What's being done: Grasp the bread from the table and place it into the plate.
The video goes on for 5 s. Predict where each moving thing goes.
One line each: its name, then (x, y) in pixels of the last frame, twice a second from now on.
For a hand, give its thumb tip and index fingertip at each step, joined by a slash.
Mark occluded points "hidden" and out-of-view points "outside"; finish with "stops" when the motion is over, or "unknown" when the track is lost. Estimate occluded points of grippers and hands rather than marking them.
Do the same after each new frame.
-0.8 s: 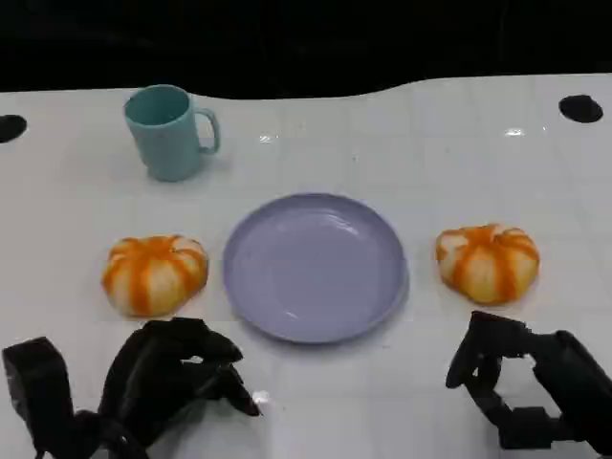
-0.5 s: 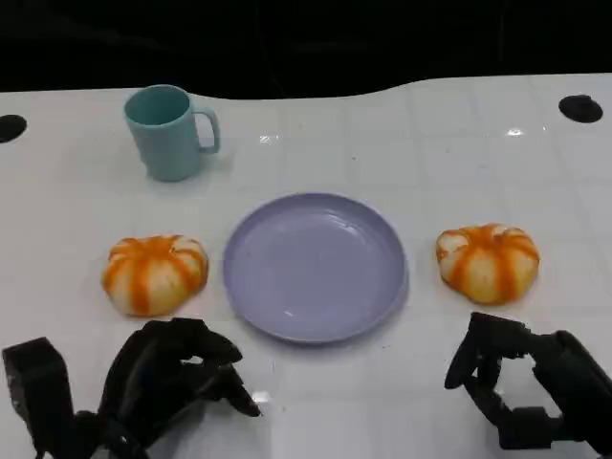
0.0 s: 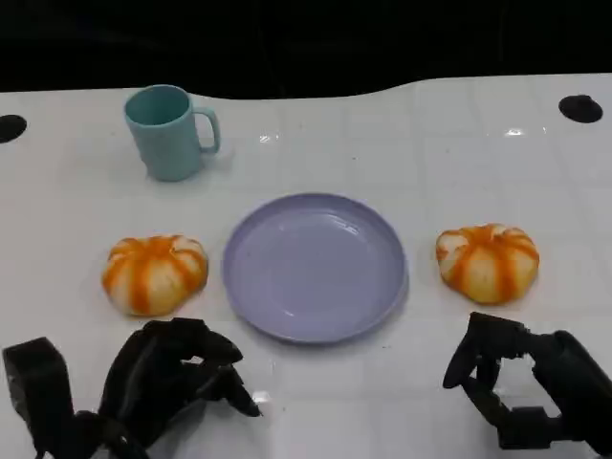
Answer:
orange striped bread bun: (488, 264) (488, 264) (488, 264) (488, 264) (488, 264) (487, 264) (483, 264) (477, 254) (448, 217) (384, 218) (333, 244)
right black robot hand: (464, 379)/(447, 385) (472, 362)/(447, 353) (513, 344)/(477, 276) (526, 323)/(478, 225) (514, 311)/(463, 214) (506, 308)/(458, 221) (497, 304)/(458, 233) (491, 291)/(459, 238) (467, 259)/(435, 208) (409, 259)/(370, 210) (363, 279)/(315, 229)

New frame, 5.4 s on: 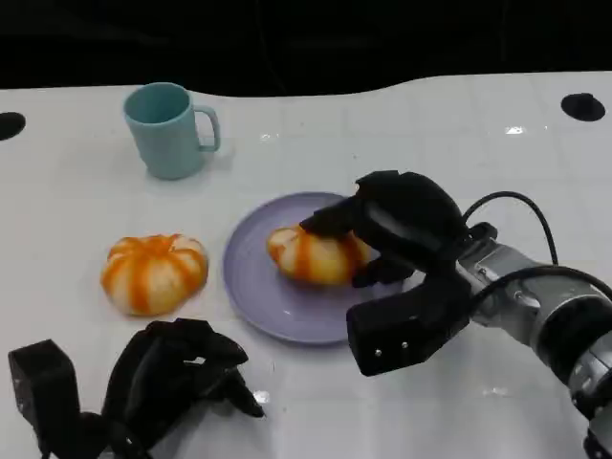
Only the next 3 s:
orange striped bread bun: (319, 252) (317, 265) stops
right black robot hand: (354, 281)/(301, 225) (352, 269)/(294, 200) (370, 278)/(315, 218) (398, 304)/(358, 270) (422, 337)/(390, 320) (446, 370)/(422, 370) (460, 390)/(442, 400)

